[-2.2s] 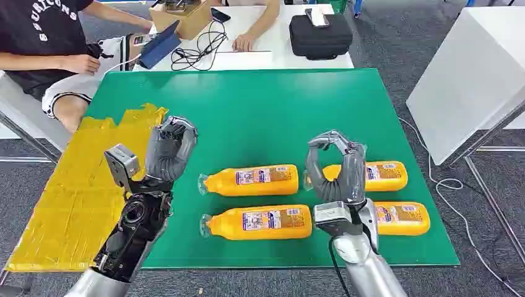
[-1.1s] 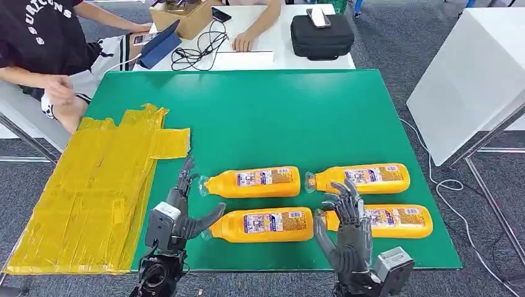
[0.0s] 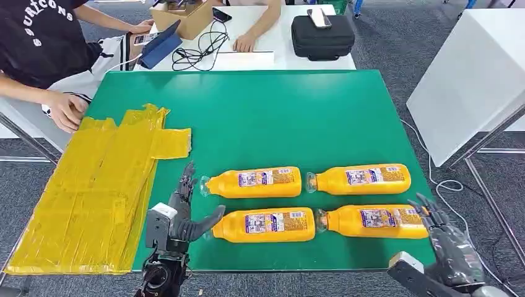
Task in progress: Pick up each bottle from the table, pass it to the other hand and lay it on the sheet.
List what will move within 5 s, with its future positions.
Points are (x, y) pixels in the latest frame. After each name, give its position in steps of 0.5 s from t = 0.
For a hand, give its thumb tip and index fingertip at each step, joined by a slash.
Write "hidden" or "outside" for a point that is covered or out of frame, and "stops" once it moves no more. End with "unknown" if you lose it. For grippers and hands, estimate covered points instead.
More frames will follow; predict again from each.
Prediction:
orange detergent bottle: (377, 221) (377, 221) (377, 221) (377, 221) (378, 221) (379, 220) (378, 218) (378, 217) (362, 219) (342, 221) (343, 212)
orange detergent bottle: (260, 225) (260, 225) (260, 225) (260, 225) (260, 225) (260, 225) (260, 225) (260, 225) (255, 225) (249, 226) (249, 226)
left robot hand: (224, 207)/(193, 162) (224, 205)/(193, 161) (223, 204)/(194, 160) (224, 205)/(195, 161) (225, 207)/(196, 164) (225, 208)/(196, 166) (225, 208)/(196, 167) (225, 208)/(196, 168) (224, 212)/(195, 172) (223, 217)/(194, 177) (223, 218)/(193, 178)
right robot hand: (396, 247)/(409, 201) (401, 246)/(409, 204) (405, 245)/(409, 207) (389, 240)/(384, 203) (388, 237)/(380, 203) (390, 236)/(387, 203) (391, 235)/(392, 203) (392, 235)/(396, 203) (379, 239)/(379, 204) (360, 244)/(357, 205) (356, 239)/(359, 199)

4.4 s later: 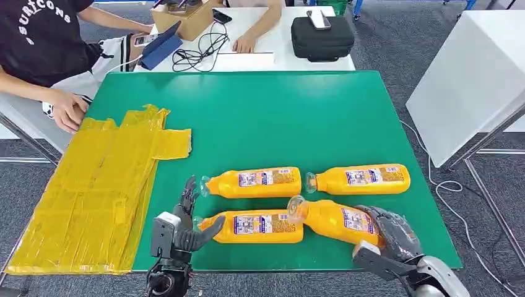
orange detergent bottle: (342, 223) (343, 214) (344, 205) (356, 180) (357, 166) (351, 164) (321, 146) (259, 139) (232, 153) (223, 161) (220, 164)
left robot hand: (223, 217)/(194, 176) (223, 218)/(193, 178) (222, 219)/(193, 179) (236, 204)/(209, 153) (249, 185)/(224, 124) (252, 179)/(227, 115) (265, 193)/(246, 117) (267, 184)/(240, 113) (254, 172)/(229, 104) (249, 173)/(225, 108) (245, 175)/(232, 125)
right robot hand: (361, 244)/(357, 207) (357, 240)/(359, 200) (353, 235)/(360, 193) (338, 201)/(370, 176) (324, 181)/(369, 168) (315, 178)/(361, 164) (292, 166)/(345, 153) (246, 167)/(284, 138) (231, 182)/(255, 148) (224, 194)/(243, 153) (223, 197)/(240, 155)

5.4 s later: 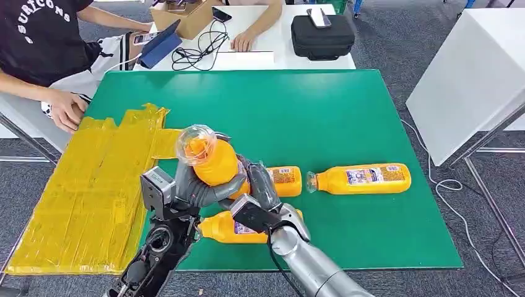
orange detergent bottle: (219, 165) (223, 176) (189, 164) (172, 155) (167, 144) (158, 141) (154, 140) (152, 140) (150, 139) (143, 144) (124, 155)
left robot hand: (244, 176)/(231, 138) (248, 190)/(236, 149) (214, 168)/(200, 136) (192, 169)/(183, 129) (190, 163)/(201, 129) (182, 159)/(195, 128) (178, 157)/(190, 127) (175, 154)/(186, 125) (172, 151)/(182, 124) (165, 154)/(175, 127) (147, 164)/(156, 135)
right robot hand: (221, 199)/(239, 156) (226, 211)/(244, 164) (279, 209)/(326, 154) (319, 211)/(383, 165) (361, 214)/(435, 180) (370, 216)/(442, 181) (374, 217)/(447, 180) (379, 217)/(453, 179) (385, 217)/(460, 179) (384, 216)/(460, 177) (382, 207)/(456, 167)

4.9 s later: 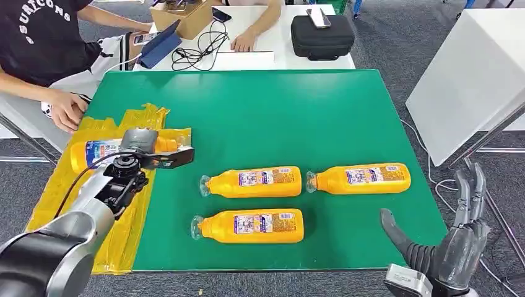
orange detergent bottle: (125, 153) (123, 162) (129, 164) stops
orange detergent bottle: (360, 179) (360, 179) (360, 179) (360, 179) (360, 179) (360, 179) (360, 179) (360, 179) (362, 179) (370, 183) (377, 176)
left robot hand: (148, 162)/(158, 133) (141, 170)/(148, 141) (149, 171)/(151, 141) (158, 165)/(151, 121) (157, 165)/(133, 112) (177, 184)/(148, 128) (180, 180)/(153, 124) (188, 175)/(161, 124) (192, 174)/(166, 127) (194, 173)/(169, 128) (193, 177)/(167, 134)
right robot hand: (383, 210)/(458, 170) (377, 197)/(450, 158) (372, 195)/(439, 154) (369, 198)/(433, 157) (365, 206)/(417, 162) (371, 205)/(398, 156) (374, 198)/(389, 155) (367, 189)/(367, 153) (363, 192)/(359, 163) (373, 196)/(375, 167) (376, 193)/(389, 163)
human hand (person in black shirt) on the left: (85, 102)/(84, 116) (85, 102)/(84, 116) (85, 102)/(84, 116) (85, 102)/(84, 116) (85, 102)/(84, 116) (86, 102)/(84, 116) (92, 94)/(91, 105) (118, 53)/(123, 49) (142, 41)/(151, 36) (145, 38)/(157, 33) (145, 38)/(157, 33)

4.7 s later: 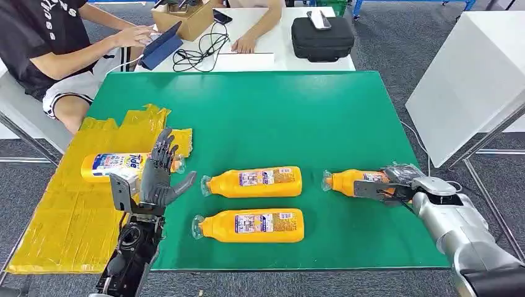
orange detergent bottle: (373, 184) (379, 171) (384, 159) (404, 159) (355, 147) (284, 147) (255, 148) (234, 149) (247, 136) (270, 124) (239, 146)
left robot hand: (195, 172)/(170, 129) (192, 180)/(165, 137) (188, 189)/(160, 145) (198, 179)/(172, 135) (225, 170)/(205, 113) (238, 171)/(220, 106) (234, 172)/(215, 105) (229, 175)/(207, 109) (227, 173)/(204, 108) (225, 172)/(206, 105) (224, 181)/(204, 110)
right robot hand: (377, 198)/(382, 169) (376, 191)/(393, 160) (374, 184)/(404, 150) (370, 170)/(418, 155) (314, 162)/(341, 130) (253, 174)/(262, 134) (230, 182)/(240, 140) (221, 184)/(244, 144) (233, 168)/(266, 136) (251, 149)/(283, 128) (232, 174)/(255, 144)
human hand (person in black shirt) on the left: (146, 37)/(159, 32) (145, 38)/(156, 34) (144, 39)/(153, 36) (143, 39)/(152, 33) (144, 39)/(153, 35) (143, 37)/(153, 32) (144, 38)/(153, 33) (140, 39)/(147, 34) (137, 40)/(144, 35) (136, 39)/(145, 33) (137, 38)/(148, 32)

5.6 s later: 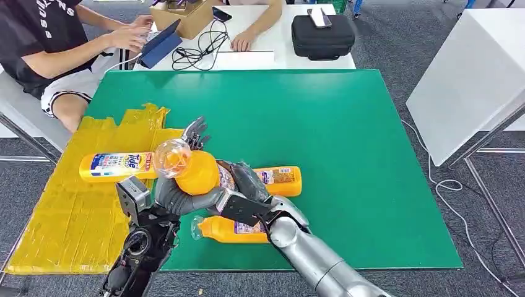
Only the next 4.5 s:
orange detergent bottle: (202, 174) (204, 177) (205, 179) (204, 179) (192, 169) (176, 158) (149, 146) (134, 137) (138, 134) (120, 120)
smartphone: (145, 36) (142, 35) (138, 33) (135, 31) (131, 28) stops
left robot hand: (223, 190)/(203, 117) (225, 193)/(208, 132) (226, 195)/(214, 146) (225, 194)/(215, 155) (214, 178)/(202, 143) (201, 163)/(185, 132) (178, 155)/(165, 123) (163, 159)/(174, 121) (164, 154)/(177, 119) (146, 136)/(153, 98)
right robot hand: (209, 203)/(221, 162) (212, 206)/(223, 164) (214, 210)/(225, 165) (220, 212)/(231, 162) (238, 202)/(254, 146) (264, 198)/(290, 138) (316, 210)/(360, 159) (331, 213)/(376, 163) (327, 212)/(369, 159) (321, 200)/(360, 146)
human hand (person in black shirt) on the left: (139, 36)/(151, 30) (135, 35)/(147, 33) (131, 33)/(142, 37) (128, 31)/(138, 39) (127, 27)/(136, 35) (126, 24)/(133, 33) (126, 27)/(131, 35) stops
human hand (person in black shirt) on the right: (144, 25)/(153, 18) (137, 27)/(146, 23) (130, 28)/(140, 28) (126, 29)/(136, 32) (133, 29)/(144, 30) (138, 29)/(150, 29) stops

